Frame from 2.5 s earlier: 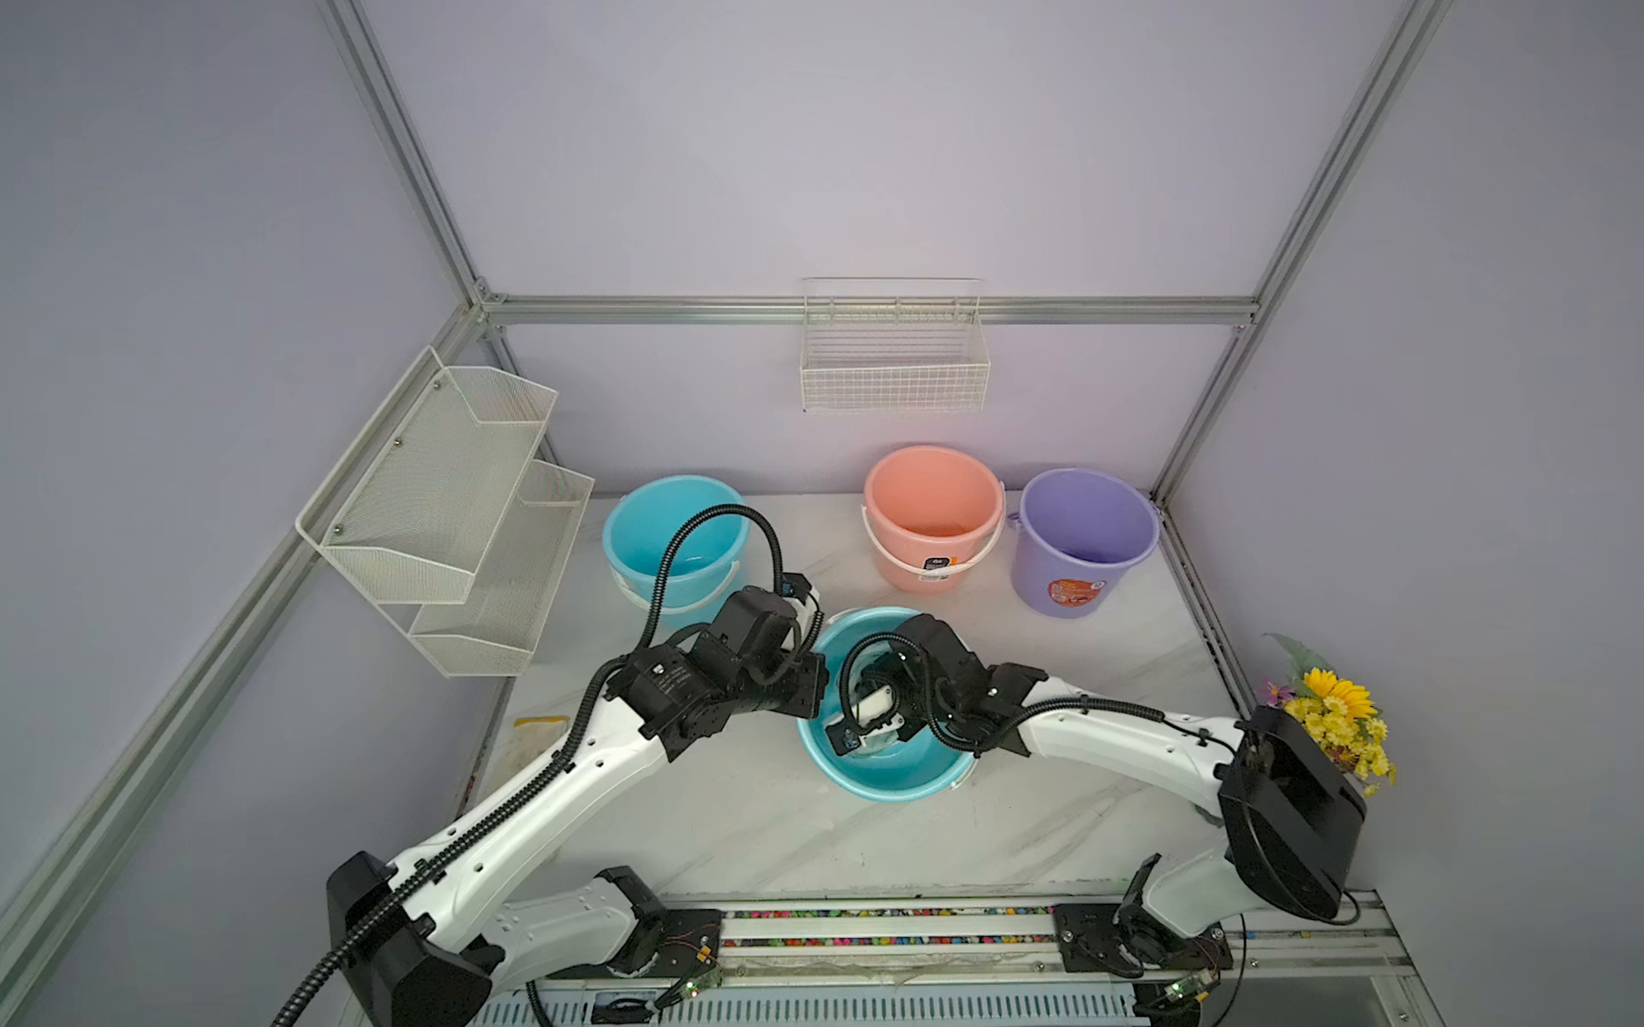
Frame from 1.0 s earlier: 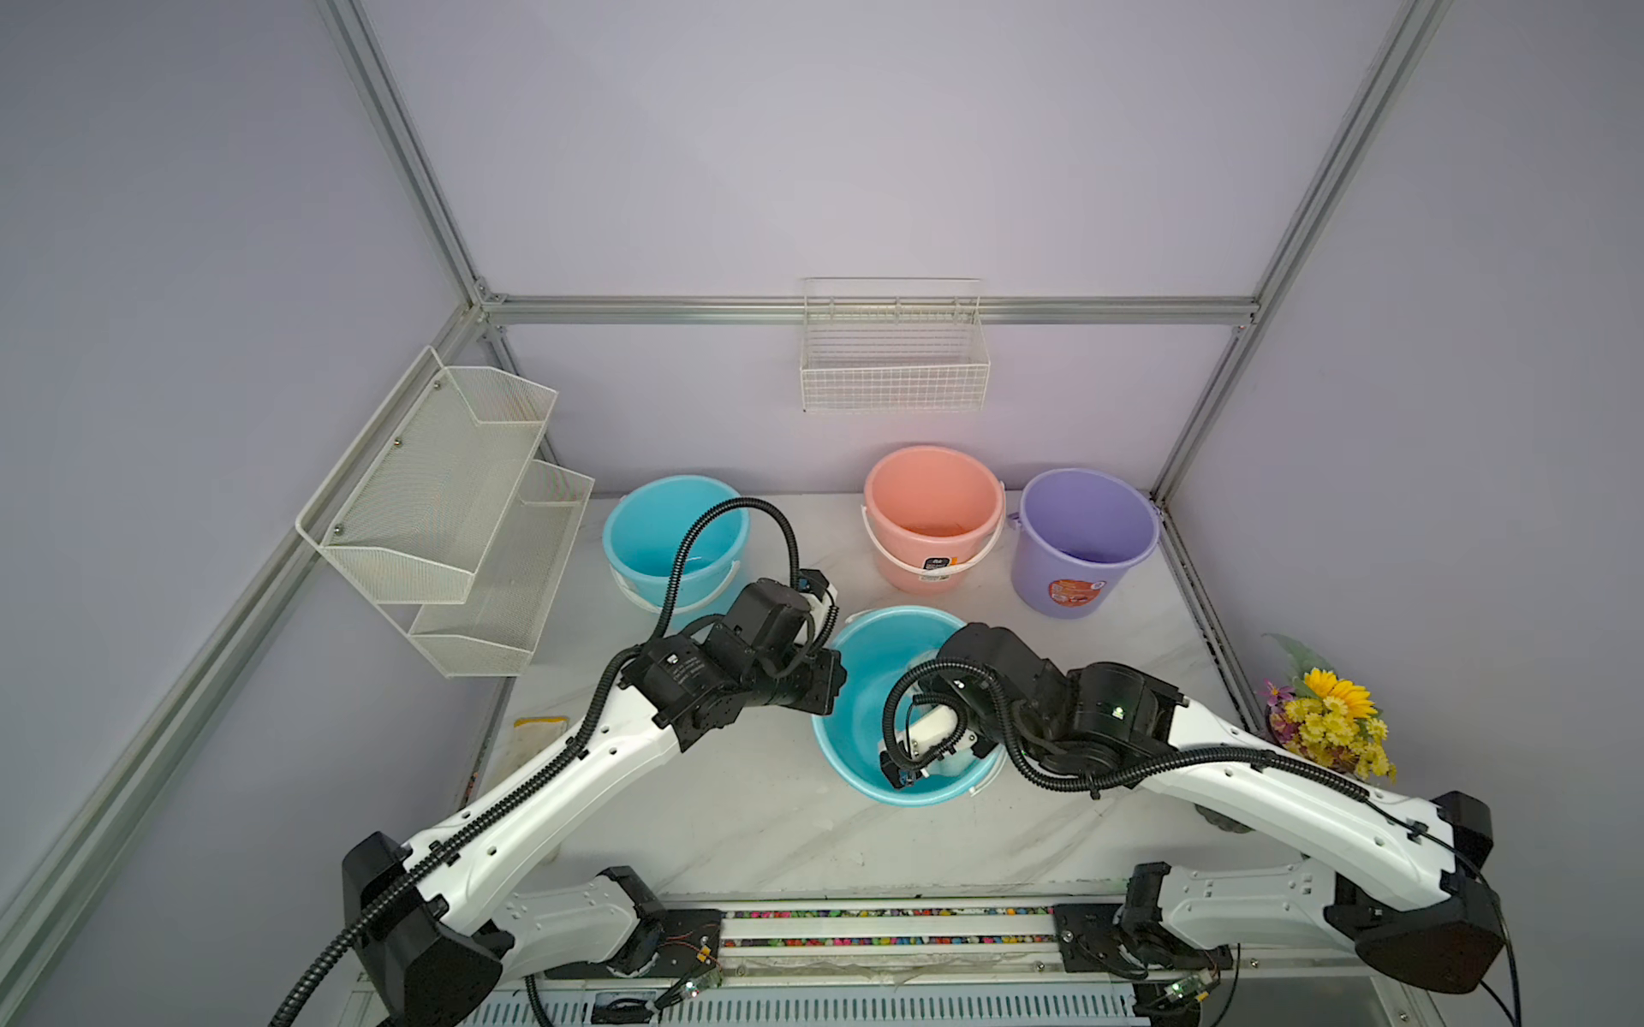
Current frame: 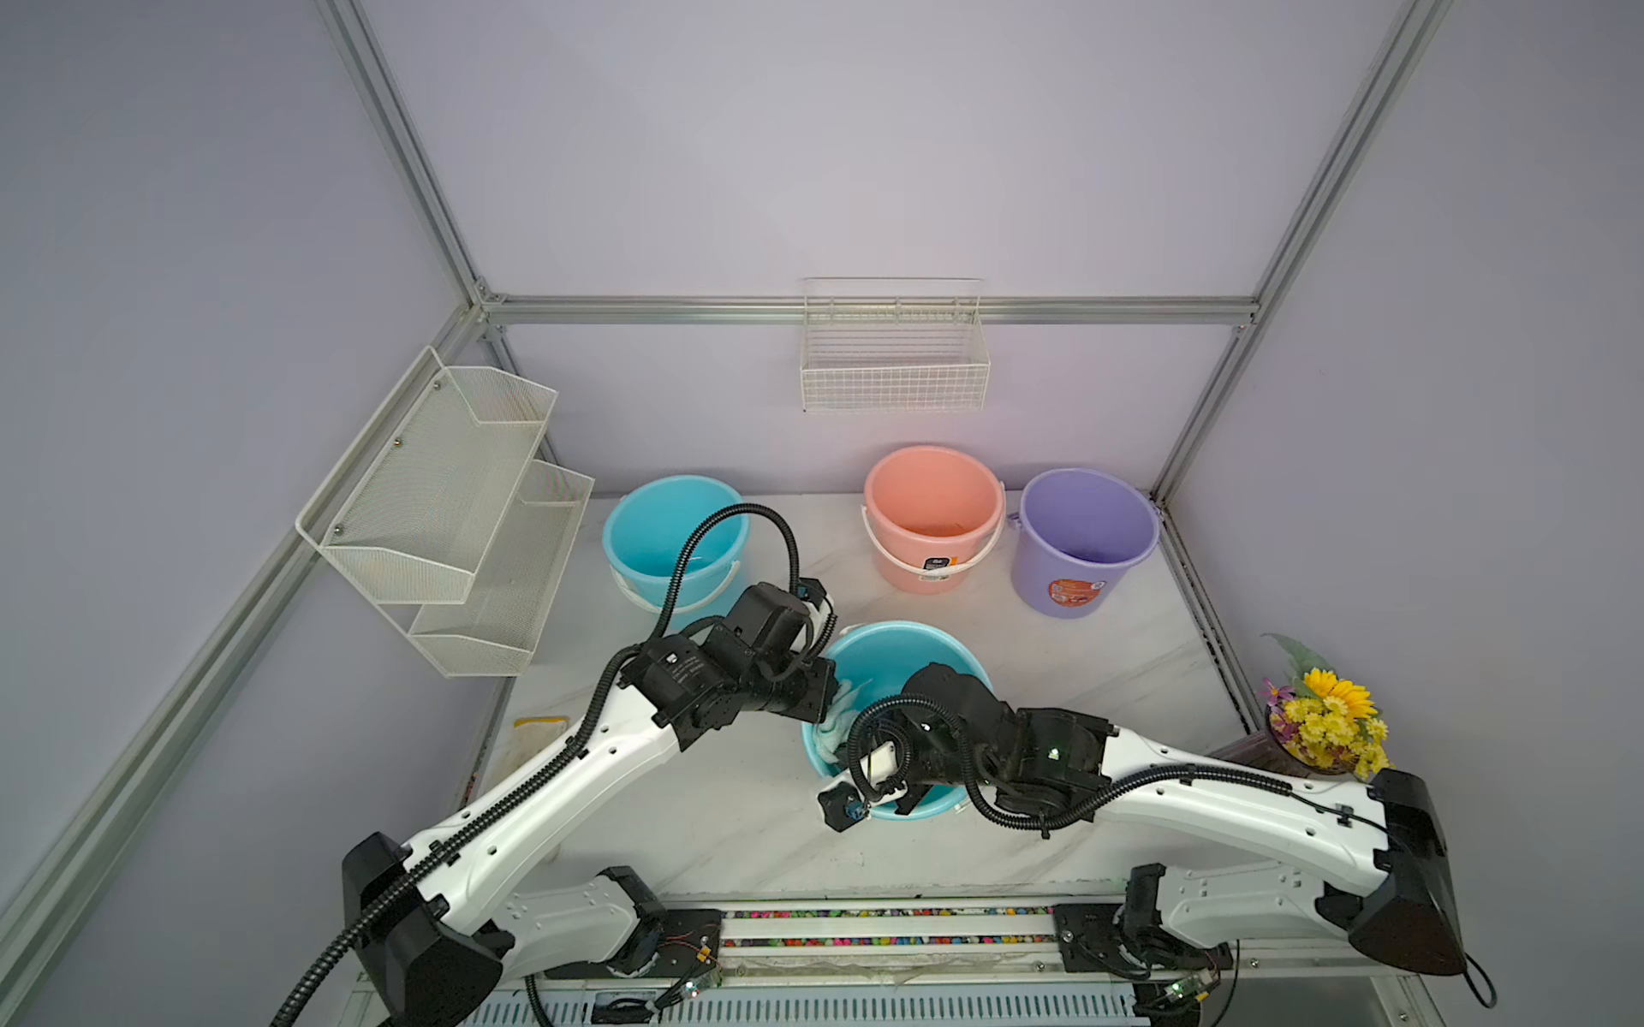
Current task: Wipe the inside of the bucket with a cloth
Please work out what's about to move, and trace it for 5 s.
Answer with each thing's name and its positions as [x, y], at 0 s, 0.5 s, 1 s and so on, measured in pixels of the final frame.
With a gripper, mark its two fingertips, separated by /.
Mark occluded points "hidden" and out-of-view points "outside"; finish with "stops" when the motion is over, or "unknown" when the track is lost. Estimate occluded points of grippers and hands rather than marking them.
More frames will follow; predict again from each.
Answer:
mint green cloth: [853, 729] [871, 659] [896, 684] [926, 742] [885, 743] [864, 713] [885, 678] [915, 666] [935, 719] [936, 708] [923, 641]
robot's right gripper: [832, 759]/[831, 756] [858, 639]/[857, 636] [916, 645]/[915, 642] [946, 723]/[945, 720] [874, 785]/[873, 781] [827, 715]/[827, 712] [858, 636]/[858, 633] [903, 606]/[903, 602] [949, 657]/[948, 654] [914, 759]/[913, 755] [829, 708]/[830, 705]

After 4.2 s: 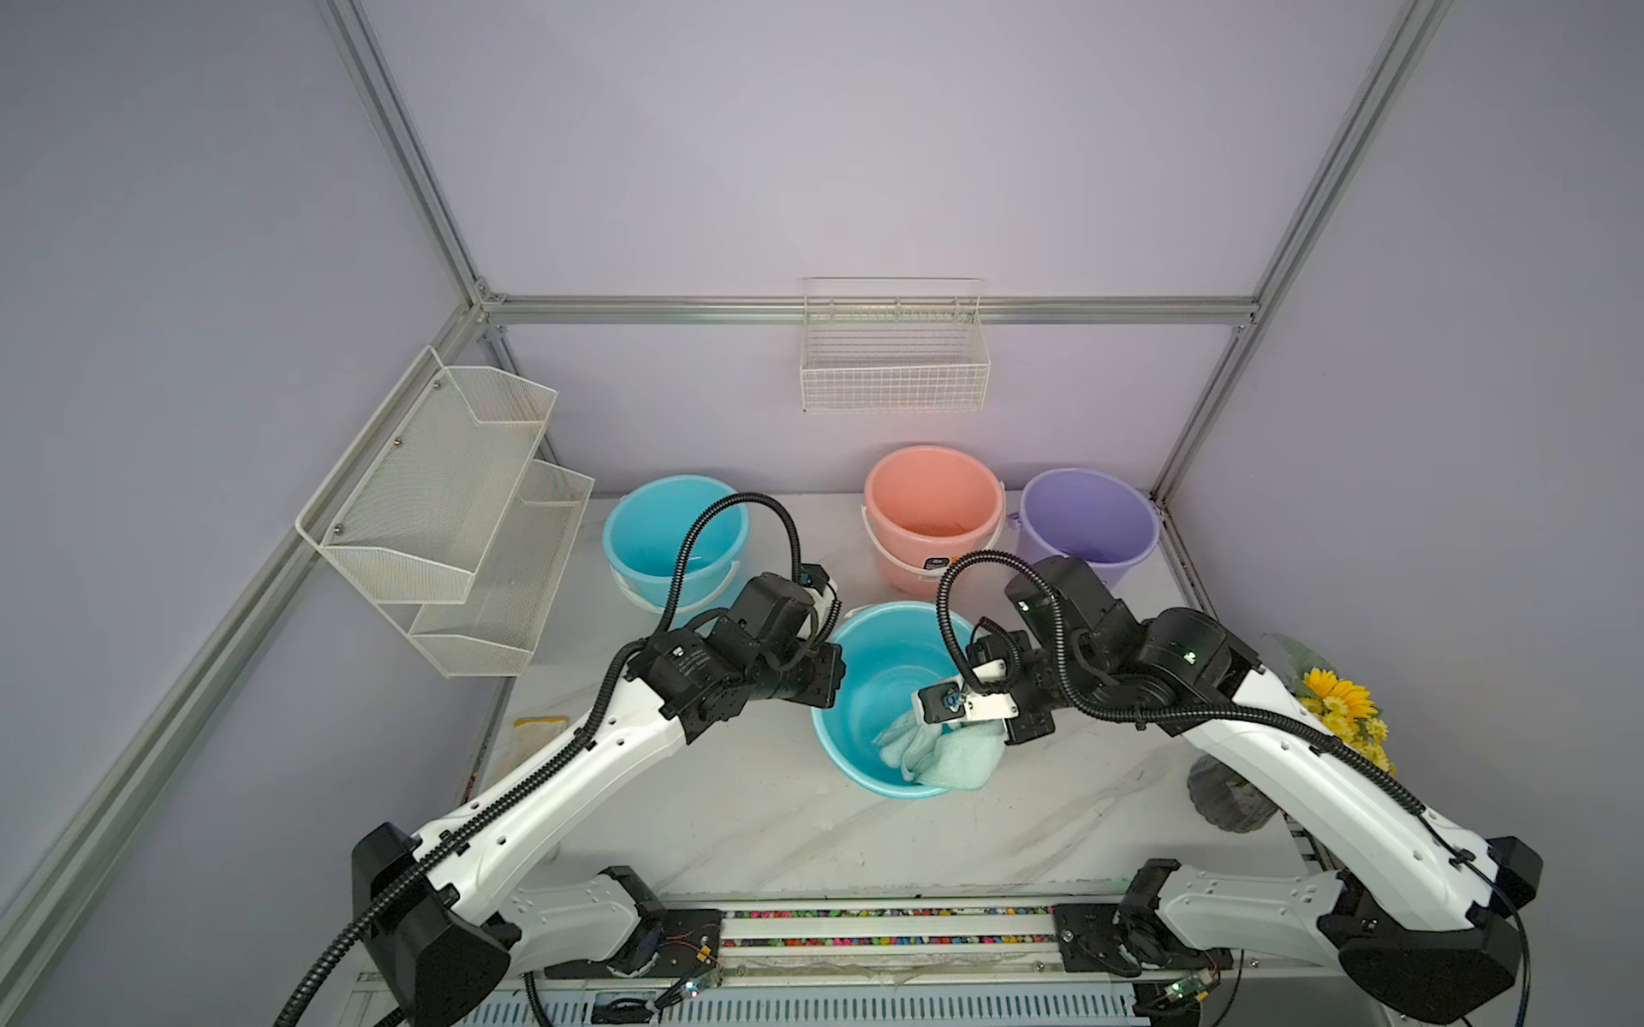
blue bucket with label: [907, 701] [892, 697] [877, 694] [856, 692] [823, 669] [802, 620] [800, 554] [801, 519] [801, 480] [801, 475] [817, 485]
mint green cloth: [943, 745] [930, 677] [917, 609] [936, 541] [956, 609] [968, 650] stops
robot's left gripper: [836, 669]/[843, 670] [834, 672]/[841, 673] [821, 661]/[828, 662] [780, 681]/[787, 680] [732, 701]/[739, 700] [723, 623]/[730, 620] [735, 579]/[740, 574] [735, 541]/[740, 536] [747, 506]/[751, 501] [749, 498]/[753, 494] [768, 507]/[771, 503]
robot's right gripper: [947, 703]/[946, 700] [860, 763]/[859, 760] [834, 666]/[836, 663] [965, 508]/[969, 506] [983, 591]/[986, 590] [989, 610]/[993, 610] stops

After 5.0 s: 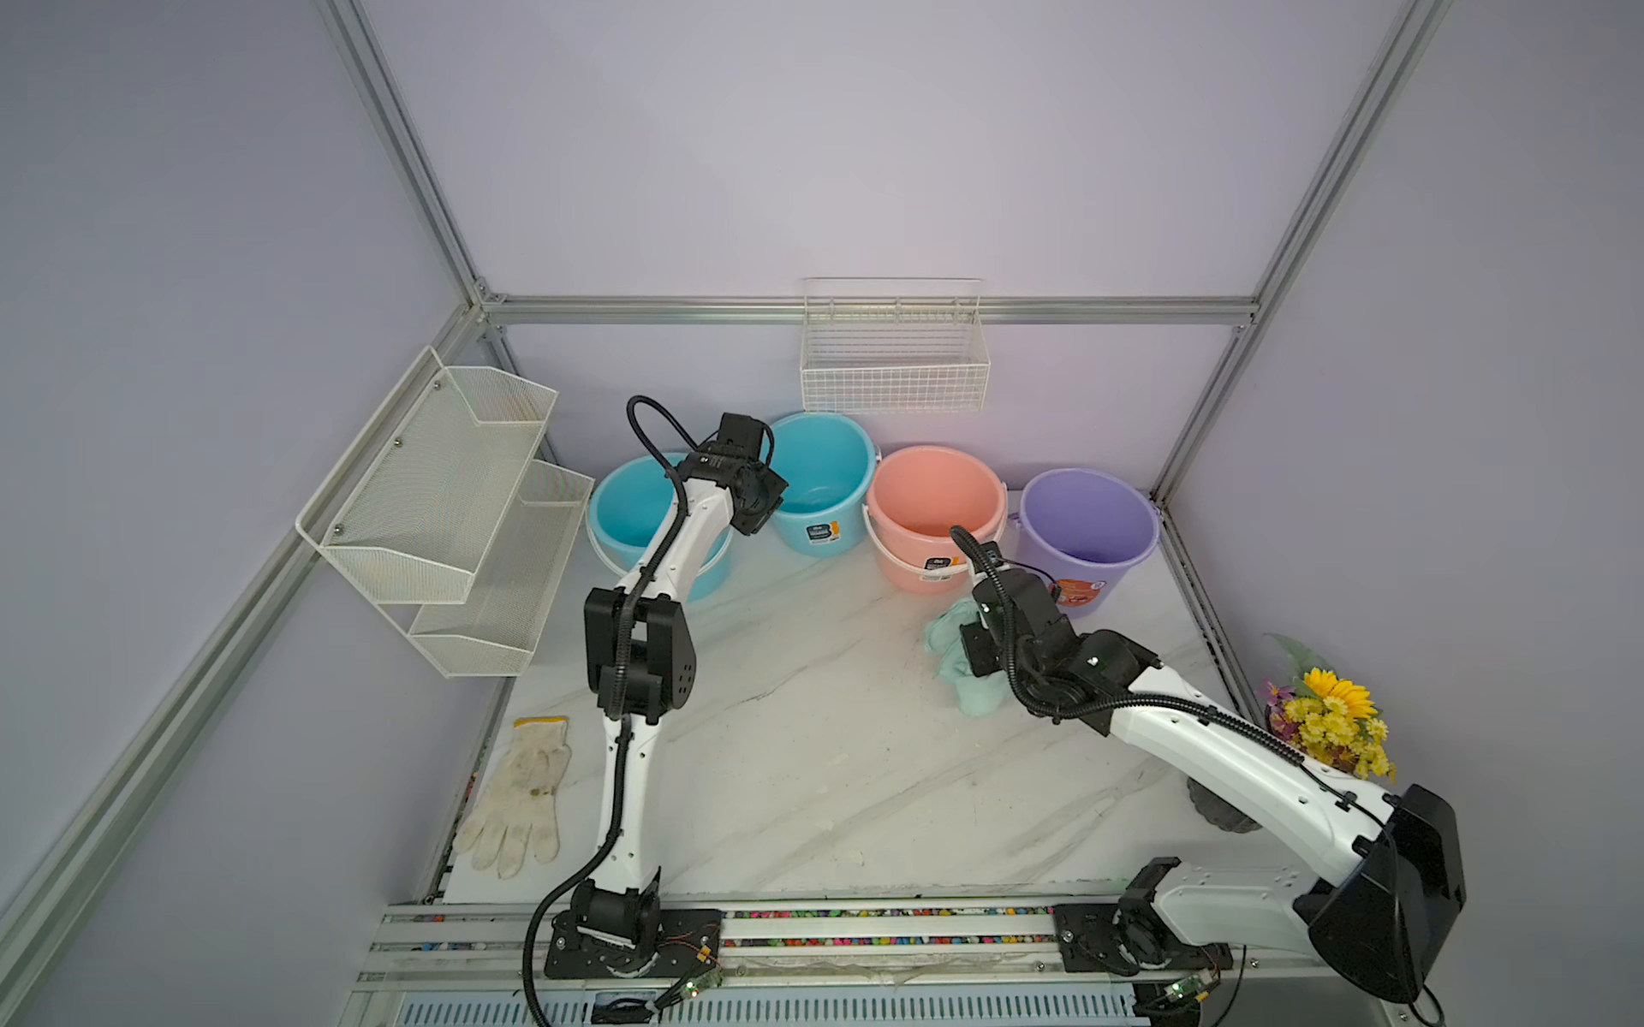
blue bucket with white handle: [660, 529] [660, 529] [661, 528] [663, 526] [663, 526] [663, 526] [663, 526] [666, 531] [677, 539] [753, 573] [831, 671]
mint green cloth: [968, 655] [968, 655] [968, 655] [966, 655] [963, 652] [968, 650] [972, 650] [975, 650] [975, 643] [974, 628] [984, 614]
robot's left gripper: [768, 507]/[771, 503] [758, 509]/[762, 505] [748, 509]/[765, 490] [703, 511]/[739, 471] [668, 542]/[689, 489] [659, 560]/[667, 515] [658, 563]/[661, 538] [658, 576]/[658, 568] [653, 592]/[654, 584] [695, 608]/[700, 601] [764, 667]/[772, 666]
robot's right gripper: [984, 617]/[986, 616] [983, 617]/[986, 616] [983, 617]/[986, 616] [981, 618]/[984, 617] [980, 614]/[982, 613] [985, 614]/[988, 613] [988, 614]/[991, 613] [994, 612]/[997, 611] [997, 611]/[1000, 610] [993, 587]/[996, 586] [1006, 576]/[1010, 575]

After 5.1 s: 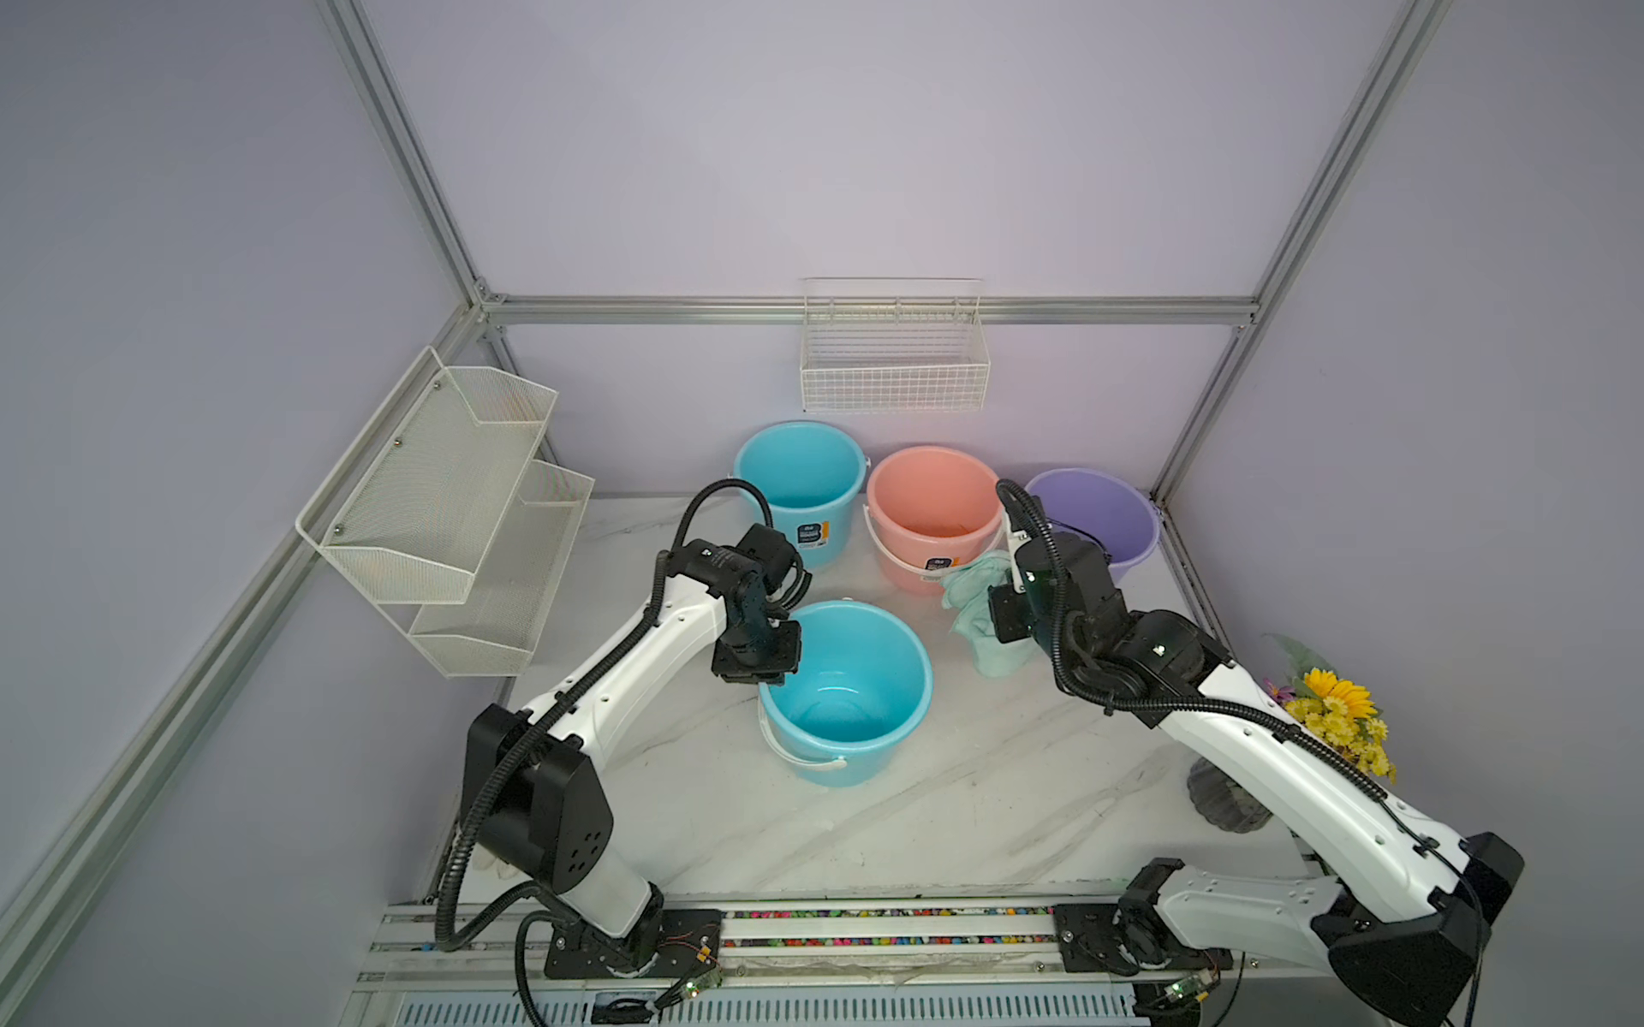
blue bucket with white handle: [845, 693] [871, 702] [876, 703] [873, 703] [873, 703] [868, 693] [873, 691] [876, 714] [871, 714] [879, 724] [879, 727]
mint green cloth: [986, 611] [982, 600] [981, 601] [976, 603] [945, 588] [871, 680] [858, 716] [868, 747] [871, 747] [881, 765] [863, 770]
robot's left gripper: [774, 680]/[782, 680] [792, 689]/[817, 691] [790, 683]/[811, 685] [794, 684]/[805, 685] [796, 683]/[804, 683] [795, 674]/[803, 674] [801, 671]/[808, 672] [808, 683]/[815, 685] stops
robot's right gripper: [1010, 574]/[1013, 573] [1014, 559]/[1017, 558] [1008, 562]/[1011, 561] [1005, 563]/[1008, 562] [976, 548]/[979, 547] [880, 632]/[882, 630] [854, 692]/[854, 689] [845, 710]/[844, 707] [857, 686]/[856, 683] [885, 754]/[884, 752] [843, 758]/[842, 755]

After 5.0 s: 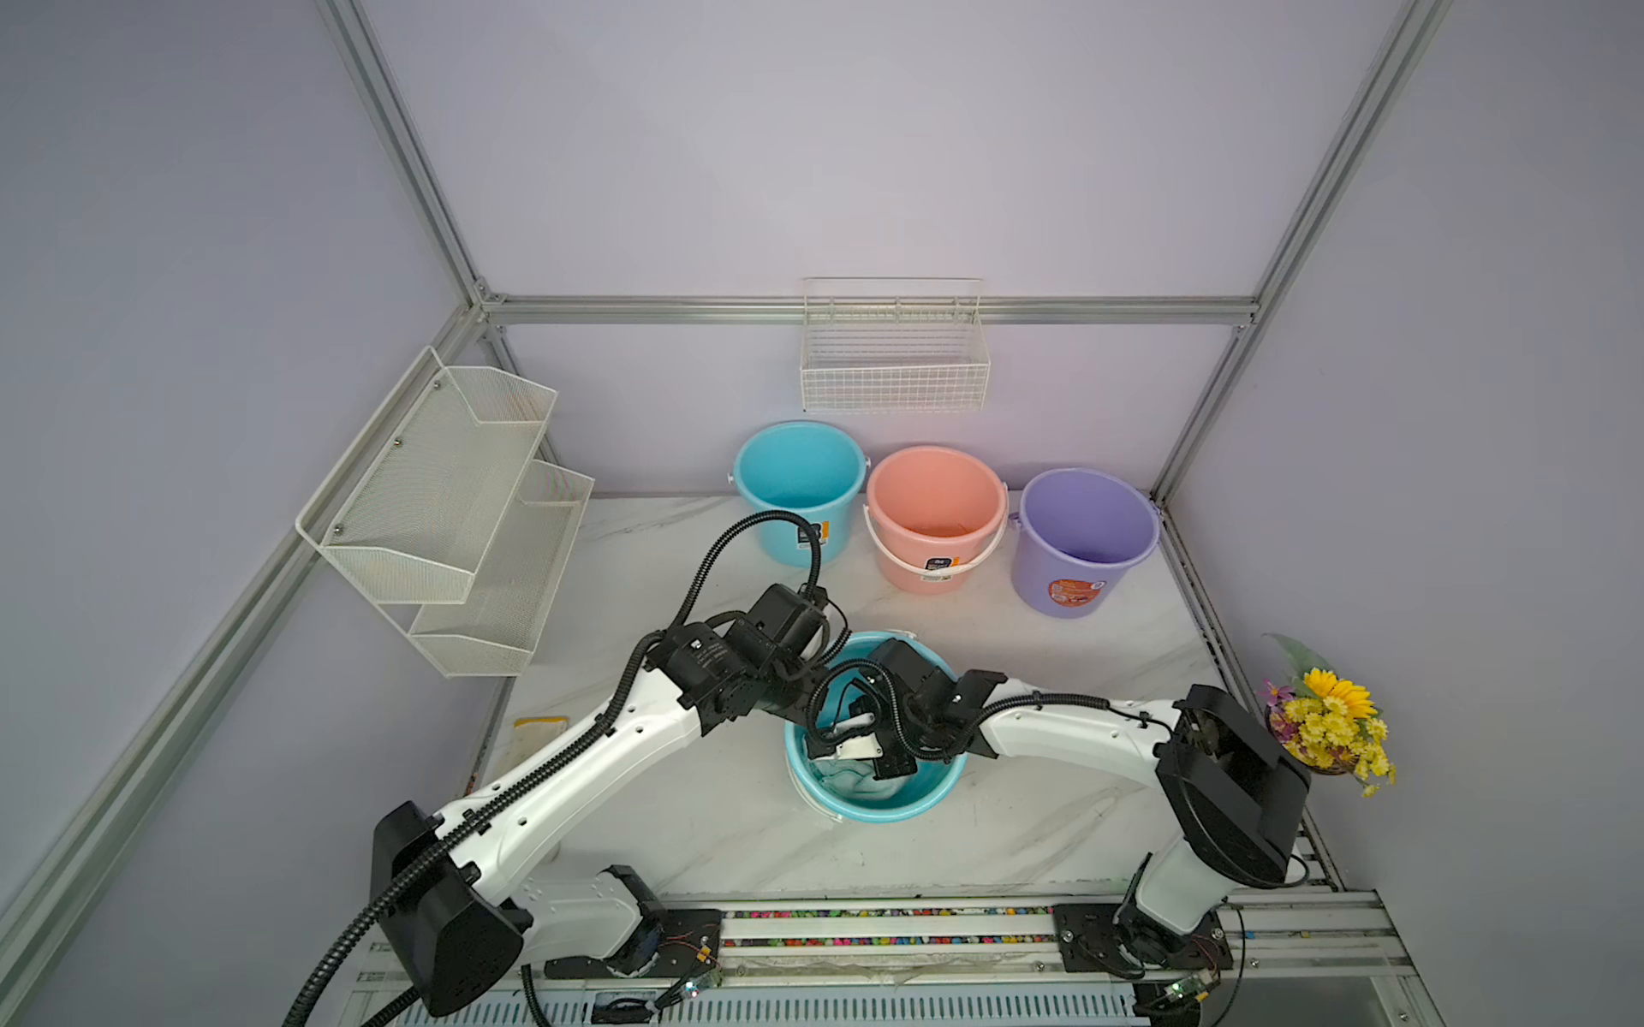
robot's right gripper: [843, 758]/[842, 755] [846, 700]/[845, 697] [885, 723]/[884, 720] [863, 764]/[861, 761] [862, 704]/[861, 701] [898, 755]/[897, 752] [860, 787]/[859, 784] [844, 718]/[844, 715] [894, 727]/[893, 724] [885, 788]/[884, 785] [841, 757]/[841, 753]

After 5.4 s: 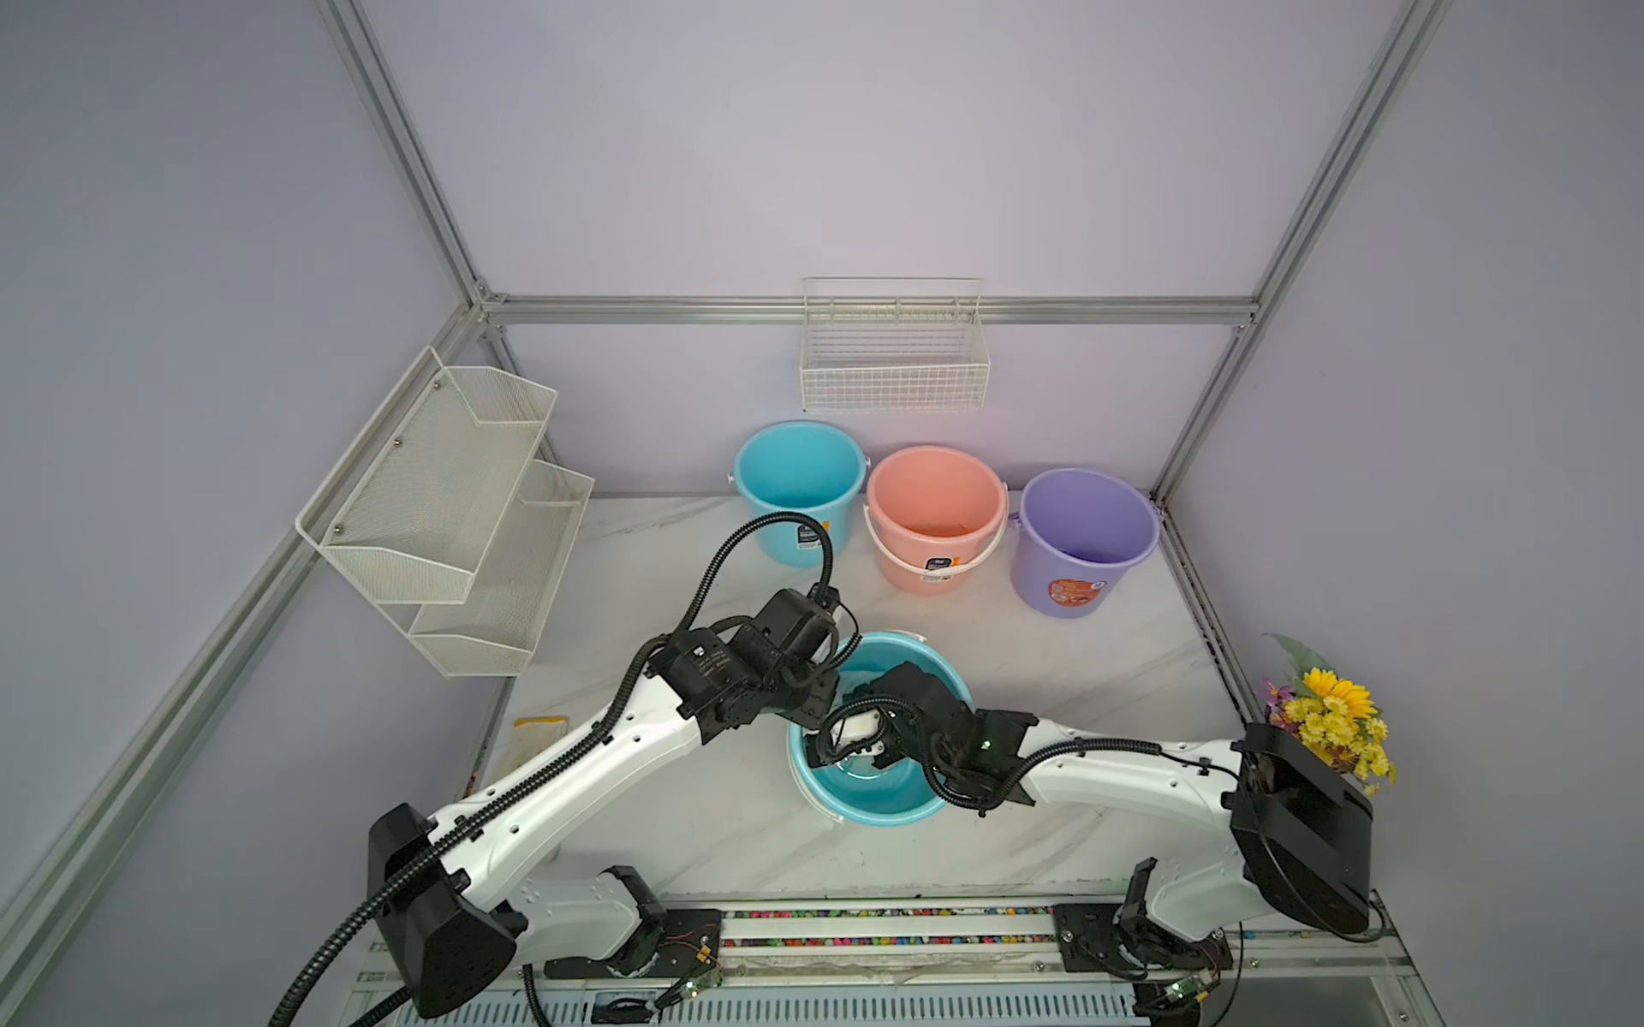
mint green cloth: [871, 745] [878, 690] [878, 671] [874, 710] [883, 752] [882, 694] [885, 700] [890, 729] [895, 757] [905, 760] [916, 758]
robot's right gripper: [845, 704]/[844, 701] [877, 678]/[876, 675] [874, 645]/[873, 643] [863, 698]/[862, 695] [863, 712]/[863, 709] [881, 678]/[881, 675] [913, 653]/[912, 650] [901, 698]/[900, 695] [889, 722]/[888, 719] [886, 712]/[885, 709] [905, 695]/[905, 691]

